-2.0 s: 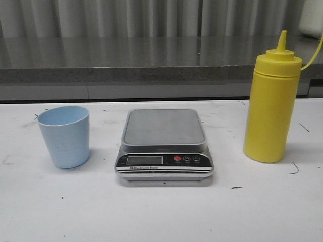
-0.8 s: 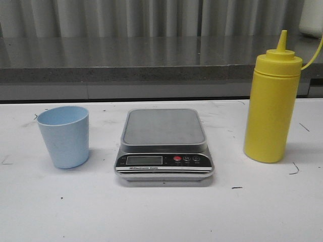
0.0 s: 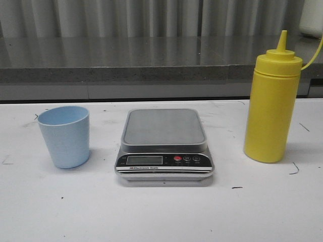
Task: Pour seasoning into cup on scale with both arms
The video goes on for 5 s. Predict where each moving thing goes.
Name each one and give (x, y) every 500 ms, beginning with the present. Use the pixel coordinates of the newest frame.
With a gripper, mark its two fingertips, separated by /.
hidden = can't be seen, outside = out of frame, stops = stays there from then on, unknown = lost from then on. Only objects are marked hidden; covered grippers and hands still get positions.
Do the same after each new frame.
light blue cup: (65, 137) (65, 137) (65, 137) (65, 137) (65, 137) (65, 136) (64, 135) (123, 92) (164, 87) (162, 97) (160, 103)
robot's left gripper: outside outside outside outside outside/(23, 88) (11, 106)/(27, 106) (20, 105)/(22, 105) (85, 41)/(86, 40) (123, 61)/(124, 61) (120, 69)/(122, 69) (110, 38)/(129, 38)

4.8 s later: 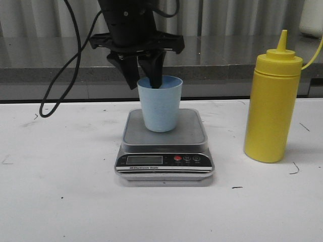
yellow squeeze bottle: (272, 104) (272, 104) (272, 104) (272, 104) (272, 104) (272, 104) (272, 104) (272, 104) (272, 104) (274, 101) (268, 76)
robot's left gripper: (116, 63)/(132, 64) outside outside stops
robot's right gripper: outside outside outside outside outside outside (319, 100)/outside (285, 106)/outside (259, 105)/(296, 106) (256, 108)/(283, 109) (256, 88)/(284, 84)

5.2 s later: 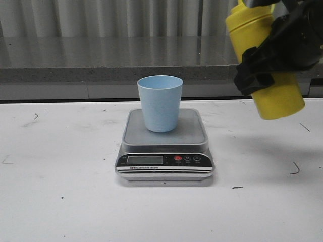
yellow squeeze bottle: (263, 59) (252, 52) (240, 35) (250, 25) (261, 16) (305, 11) (313, 50) (286, 77) (278, 86) (279, 94) (279, 94)
robot's right gripper: (249, 77)/(274, 69) (253, 73)/(261, 52) (254, 52)/(247, 28) (244, 33)/(234, 8) (252, 54)/(265, 29) (287, 23)/(316, 10) (298, 66)/outside (268, 88)/(290, 83) (259, 101)/(281, 97) (258, 101)/(286, 95) (289, 108)/(322, 107)

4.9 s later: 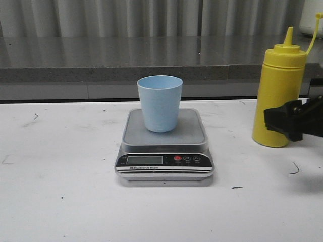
robot's right gripper: (283, 110)/(316, 107) outside outside outside stops

